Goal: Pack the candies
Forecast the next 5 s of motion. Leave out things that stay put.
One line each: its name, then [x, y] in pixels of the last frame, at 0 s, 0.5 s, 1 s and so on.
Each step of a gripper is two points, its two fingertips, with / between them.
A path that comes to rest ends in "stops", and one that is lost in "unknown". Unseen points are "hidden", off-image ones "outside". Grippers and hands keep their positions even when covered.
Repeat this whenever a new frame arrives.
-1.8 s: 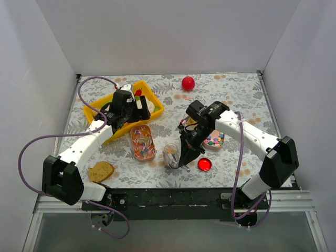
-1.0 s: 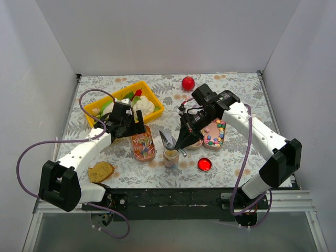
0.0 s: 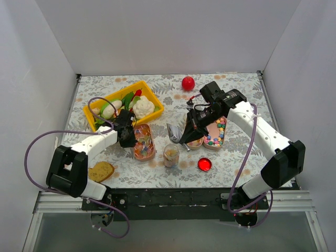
metal scoop: [176, 135] [178, 135] [183, 133] [186, 133] [183, 135] [179, 135] [178, 138] [175, 139] [178, 134] [180, 130] [181, 129]
orange oval tray of lollipops: [143, 142] [156, 132] [168, 128] [176, 130] stops
robot's left gripper: [133, 146]/[134, 146] [143, 137]/[144, 137] [160, 128]/[161, 128] [165, 131]/[168, 131] [160, 122]/[171, 122] [168, 105]/[179, 104] [169, 114]/[180, 114] [168, 119]/[177, 119] [167, 120]/[176, 120] [166, 121]/[175, 121] [166, 122]/[174, 122]
robot's right gripper: [181, 143]/[181, 143] [182, 143]/[182, 143] [187, 140]/[187, 140] [189, 140]/[189, 140] [186, 142]/[186, 142] [181, 138]/[181, 138] [178, 143]/[178, 143] [175, 145]/[175, 145] [180, 141]/[180, 141] [182, 139]/[182, 139] [183, 136]/[183, 136]

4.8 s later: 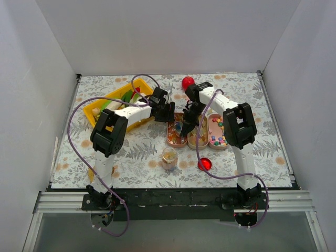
metal scoop: [180, 129] [182, 129] [185, 129] [188, 129] [182, 139] [178, 151] [178, 163] [176, 165] [176, 164] stops
robot's left gripper: [166, 122]/[174, 122] [165, 122]/[173, 122] [165, 114]/[173, 115] [161, 110]/[171, 110] [150, 109]/[161, 108] [143, 114]/[155, 112] [143, 116]/[154, 114] stops
robot's right gripper: [182, 137]/[182, 137] [183, 136]/[183, 136] [187, 135]/[187, 135] [191, 136]/[191, 136] [185, 144]/[185, 144] [184, 162]/[184, 162] [186, 174]/[186, 174] [184, 173]/[184, 173] [184, 176]/[184, 176] [182, 172]/[182, 172] [178, 167]/[178, 167]

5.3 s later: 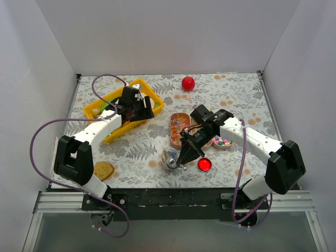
metal scoop: [173, 161] [177, 126] [177, 108] [159, 116] [158, 120] [162, 127] stops
robot's left gripper: [142, 118]/[153, 116] [141, 117]/[152, 115] [137, 116]/[153, 112] [126, 110]/[144, 105] [123, 112]/[142, 106] [124, 113]/[142, 108] [124, 114]/[142, 108] [126, 114]/[144, 108] [135, 108]/[153, 105] [137, 104]/[154, 101] [137, 104]/[154, 102]
robot's right gripper: [177, 165]/[177, 165] [180, 135]/[180, 135] [181, 120]/[181, 120] [165, 128]/[165, 128] [164, 130]/[164, 130] [167, 137]/[167, 137] [162, 134]/[170, 132] [160, 123]/[176, 120] [202, 153]/[206, 152] [198, 163]/[201, 163] [197, 166]/[200, 166]

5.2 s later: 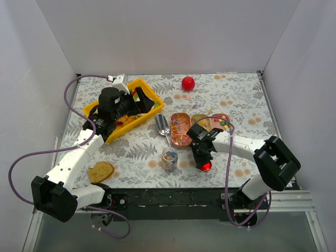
red jar lid: [205, 164] [194, 143] [183, 121] [178, 96] [177, 86] [172, 87] [167, 87] [166, 88] [166, 88] [165, 91] [163, 94]
robot's left gripper: [137, 104]/[154, 102] [138, 100]/[155, 98] [149, 99]/[161, 104] [159, 100]/[166, 100] [169, 93]/[169, 91] [169, 83]/[166, 86] [168, 82]/[164, 87] [167, 85]/[165, 88] [166, 86]/[165, 88] [166, 89]/[164, 91] [166, 92]/[165, 93]
robot's right gripper: [198, 167]/[198, 167] [185, 130]/[185, 130] [181, 119]/[181, 119] [180, 92]/[180, 92] [181, 82]/[181, 82] [175, 84]/[175, 84] [170, 82]/[170, 82] [169, 85]/[169, 85] [169, 84]/[169, 84] [168, 83]/[168, 83] [168, 82]/[166, 85]

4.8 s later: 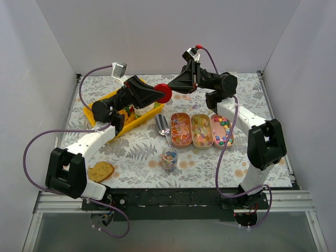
red jar lid: [163, 93] [163, 96] [166, 101] [164, 130] [164, 136] [166, 139] [167, 143] [170, 147] [171, 154] [171, 155] [170, 152]
robot's left gripper: [166, 92]/[165, 93] [165, 95]/[165, 96] [169, 100]/[169, 99] [167, 129]/[167, 128] [168, 137]/[168, 136] [169, 139]/[170, 139] [168, 143]/[170, 141] [157, 141]/[166, 140] [152, 144]/[159, 144] [159, 150]/[166, 151] [160, 152]/[167, 153]
robot's right gripper: [168, 83]/[166, 85] [180, 77]/[174, 84] [181, 84]/[183, 86] [179, 129]/[186, 130] [174, 139]/[179, 137] [169, 138]/[172, 137] [171, 140]/[171, 140] [175, 145]/[175, 145] [177, 155]/[177, 155] [176, 155]/[176, 155] [175, 150]/[175, 150]

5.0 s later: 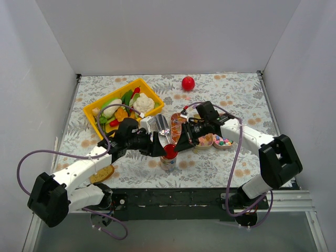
robot's right gripper: [175, 151]/[175, 151] [175, 151]/[176, 152] [175, 152]/[178, 152] [174, 152]/[176, 152] [173, 152]/[178, 152] [169, 152]/[174, 149] [166, 155]/[176, 148] [166, 156]/[175, 148] [168, 154]/[175, 150] [171, 151]/[177, 148] [171, 149]/[177, 147]

